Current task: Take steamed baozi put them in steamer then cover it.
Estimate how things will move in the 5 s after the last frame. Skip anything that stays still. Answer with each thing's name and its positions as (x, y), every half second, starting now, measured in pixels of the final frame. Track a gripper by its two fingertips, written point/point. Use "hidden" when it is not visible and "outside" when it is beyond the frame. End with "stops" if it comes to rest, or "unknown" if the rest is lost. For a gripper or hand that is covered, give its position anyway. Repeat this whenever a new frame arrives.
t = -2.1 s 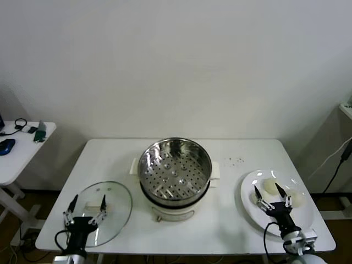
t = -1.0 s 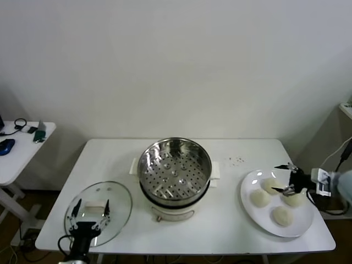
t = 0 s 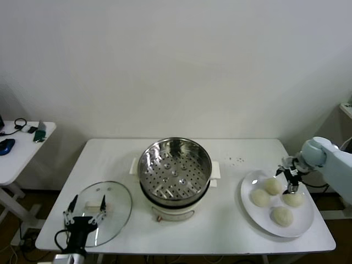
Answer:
white baozi: (272, 186) (272, 186) (271, 182) (264, 176) (232, 166) (199, 155) (176, 155) (174, 161) stops
robot's right gripper: (276, 177)/(283, 195) (271, 179)/(278, 197) (270, 179)/(276, 194) (260, 160)/(269, 175) (219, 132)/(234, 143) (181, 140)/(200, 143) (167, 158)/(186, 157) (166, 163)/(184, 161) (169, 157)/(189, 157) (200, 141)/(218, 155) (244, 160)/(253, 180)

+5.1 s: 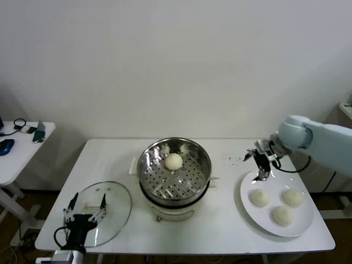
white baozi: (260, 197) (260, 197) (260, 197) (261, 197) (252, 178) (234, 153) (195, 144) (166, 161) (164, 168) (162, 176) (161, 180)
robot's left gripper: (77, 195)/(104, 195) (78, 196)/(104, 196) (78, 198)/(104, 199) (78, 199)/(104, 199) (78, 199)/(104, 200) (82, 198)/(108, 199) stops
robot's right gripper: (249, 166)/(256, 187) (258, 185)/(263, 205) (261, 189)/(265, 209) (261, 191)/(265, 207) (258, 181)/(260, 198) (232, 140)/(233, 157) (188, 134)/(189, 151) (164, 160)/(167, 177) (162, 170)/(166, 189) (167, 165)/(172, 185) (205, 150)/(212, 170)

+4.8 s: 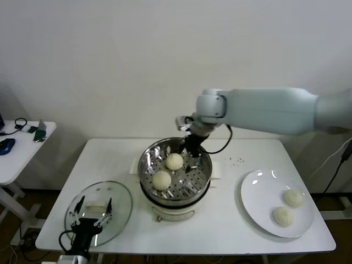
white baozi: (282, 216) (282, 216) (282, 216) (282, 216) (284, 216) (282, 213) (268, 184) (236, 152) (197, 152) (184, 170) (185, 185)
robot's left gripper: (84, 198)/(110, 200) (79, 197)/(105, 197) (75, 201)/(102, 201) (75, 203)/(102, 203) (75, 204)/(102, 203) (75, 204)/(102, 204) (73, 205)/(101, 204) (75, 204)/(102, 204) (77, 206)/(103, 205) (74, 207)/(101, 206) (71, 210)/(98, 208)
robot's right gripper: (185, 153)/(192, 173) (237, 159)/(245, 179) (269, 191)/(278, 213) (280, 205)/(288, 226) (283, 209)/(291, 229) (282, 208)/(289, 226) (267, 183)/(276, 199) (229, 139)/(245, 151) (185, 149)/(204, 154) (174, 177)/(193, 176) (177, 187)/(196, 184)

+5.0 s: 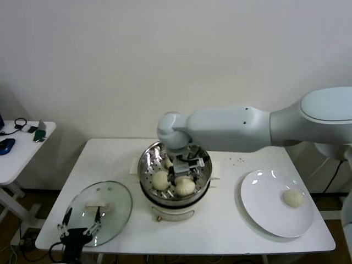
white baozi: (293, 198) (293, 198) (293, 198) (293, 198) (293, 198) (293, 198) (293, 198) (282, 185) (269, 169) (255, 155) (225, 155)
robot's left gripper: (71, 210)/(98, 208) (72, 210)/(98, 209) (74, 207)/(100, 206) (75, 205)/(101, 204) (73, 208)/(100, 207) (74, 209)/(101, 208) (74, 209)/(101, 207) (75, 208)/(101, 206) (75, 208)/(102, 207) (80, 206)/(107, 205) (87, 204)/(113, 205)
robot's right gripper: (178, 187)/(197, 184) (175, 186)/(198, 183) (187, 156)/(210, 161) (232, 141)/(246, 159) (272, 168)/(281, 187) (291, 185)/(300, 205) (294, 189)/(302, 209) (291, 190)/(298, 208) (287, 186)/(292, 202) (254, 148)/(255, 163) (213, 132)/(214, 147)

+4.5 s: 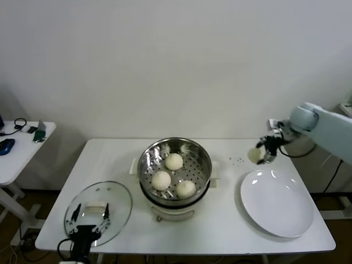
white baozi: (257, 155) (227, 155) (197, 156) (193, 166) (194, 170) stops
robot's left gripper: (80, 206)/(106, 205) (87, 204)/(113, 205) (87, 204)/(113, 205) (87, 203)/(113, 203) (89, 202)/(114, 203) (88, 202)/(114, 202) (86, 197)/(112, 198) (84, 191)/(111, 194) (78, 184)/(105, 190) (80, 185)/(98, 198) (86, 190)/(96, 205)
robot's right gripper: (256, 150)/(258, 165) (215, 131)/(217, 147) (194, 146)/(197, 162) (195, 161)/(199, 177) (196, 162)/(201, 180) (195, 152)/(199, 170) (193, 130)/(193, 150) (210, 115)/(199, 132) (238, 123)/(222, 134) (261, 146)/(242, 151) (274, 162)/(254, 165)

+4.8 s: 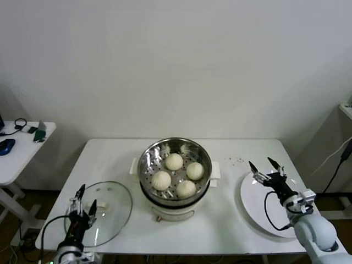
glass lid: (98, 214) (98, 214) (98, 214) (98, 214) (97, 213) (96, 212) (85, 199) (74, 186) (105, 173) (138, 163) (166, 166)
robot's left gripper: (83, 186)/(95, 200) (89, 196)/(97, 211) (92, 195)/(98, 210) (92, 190)/(98, 204) (95, 189)/(100, 199) (97, 193)/(98, 194) (90, 186)/(91, 187) (73, 169)/(75, 170) (92, 149)/(93, 150) (131, 142)/(132, 143) (160, 144)/(161, 145)
robot's right gripper: (270, 158)/(251, 162) (276, 165)/(256, 168) (275, 166)/(255, 169) (273, 167)/(253, 171) (269, 169)/(249, 173) (267, 169)/(247, 173) (268, 166)/(249, 171) (266, 164)/(246, 170) (259, 165)/(240, 170) (261, 166)/(242, 171) (266, 168)/(246, 172)

